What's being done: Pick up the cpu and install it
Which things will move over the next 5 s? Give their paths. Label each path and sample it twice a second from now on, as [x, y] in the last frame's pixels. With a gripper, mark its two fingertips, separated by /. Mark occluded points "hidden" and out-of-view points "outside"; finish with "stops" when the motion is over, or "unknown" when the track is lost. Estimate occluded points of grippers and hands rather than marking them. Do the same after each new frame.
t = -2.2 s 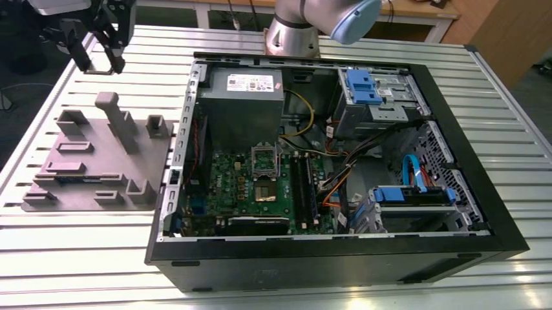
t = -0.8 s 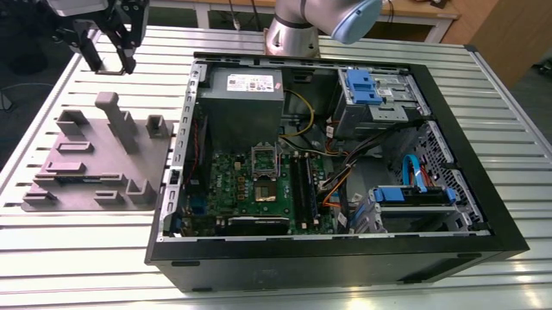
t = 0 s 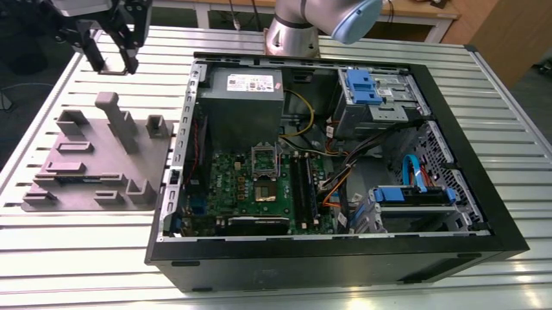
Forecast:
square silver CPU: [113, 65] [116, 65] [117, 65] [119, 65] [121, 65] [123, 66] [124, 66] [126, 66] [127, 66] stops
gripper: [135, 76]/[106, 75] [136, 76]/[108, 75] [138, 76]/[110, 75] [139, 76]/[111, 75] [141, 76]/[113, 76] [142, 76]/[114, 75] [144, 76]/[116, 76] [145, 76]/[117, 76] [147, 76]/[119, 76] stops

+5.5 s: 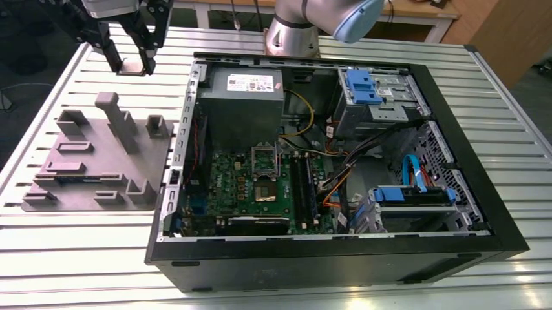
square silver CPU: [132, 66] [133, 66] [135, 66] [136, 66] [138, 67] [140, 67] [142, 67] [143, 67] [145, 67] stops
gripper: [152, 76]/[124, 76] [153, 76]/[125, 76] [155, 76]/[127, 76] [157, 76]/[129, 76] [158, 77]/[130, 76] [160, 77]/[132, 76] [161, 77]/[133, 76] [163, 77]/[135, 76] [164, 77]/[136, 76] stops

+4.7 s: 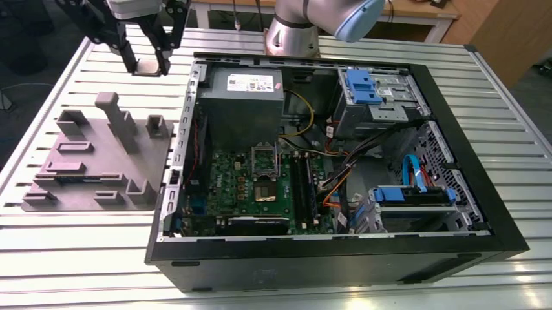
square silver CPU: [147, 67] [149, 67] [151, 67] [153, 67] [155, 67] [157, 67] [158, 67] [159, 67] [161, 67] stops
gripper: [166, 77]/[139, 76] [169, 77]/[141, 76] [170, 77]/[143, 76] [172, 77]/[144, 76] [173, 77]/[146, 76] [175, 77]/[147, 76] [177, 77]/[149, 76] [178, 77]/[150, 76] [180, 77]/[152, 76] stops

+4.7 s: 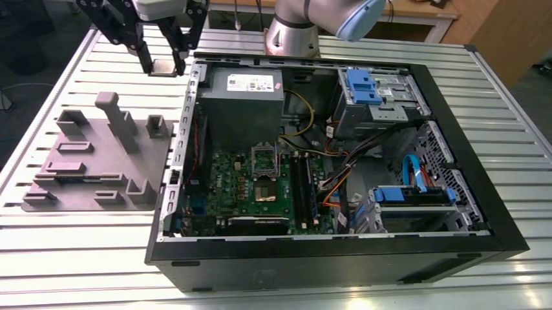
square silver CPU: [163, 67] [165, 67] [167, 67] [168, 67] [170, 68] [171, 68] [173, 68] [175, 68] [177, 68] [180, 68] [182, 68]
gripper: [182, 77]/[154, 76] [183, 77]/[156, 76] [185, 77]/[157, 76] [186, 77]/[159, 76] [188, 77]/[160, 76] [190, 77]/[162, 76] [191, 77]/[164, 76] [193, 77]/[165, 76] [197, 77]/[169, 76] [200, 77]/[173, 76] [201, 77]/[174, 76]

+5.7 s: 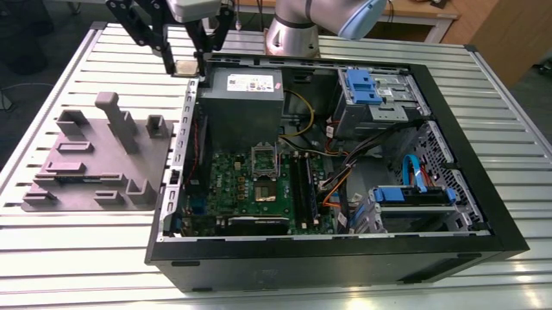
square silver CPU: [185, 68] [187, 68] [189, 68] [191, 68] [193, 68] [194, 68] [196, 68] [197, 68] [199, 68] stops
gripper: [204, 77]/[176, 76] [205, 77]/[178, 76] [207, 77]/[179, 76] [208, 77]/[181, 76] [210, 77]/[182, 76] [211, 77]/[184, 76] [213, 77]/[185, 76] [214, 77]/[187, 76] [216, 77]/[189, 76] stops

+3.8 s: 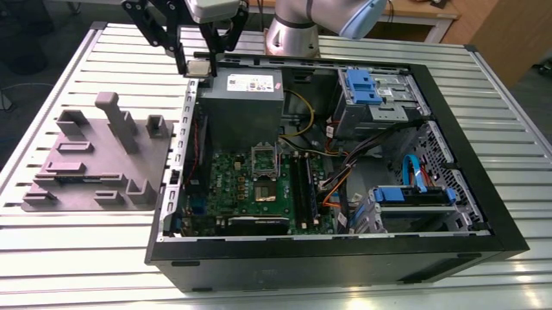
square silver CPU: [198, 68] [200, 69] [202, 69] [203, 69] [205, 69] [206, 69] [208, 69] [209, 69] stops
gripper: [215, 77]/[188, 76] [217, 77]/[189, 76] [218, 77]/[191, 76] [220, 77]/[193, 76] [221, 77]/[194, 76] [223, 77]/[196, 76] [224, 77]/[197, 76] [226, 77]/[199, 76] [227, 77]/[200, 76] stops

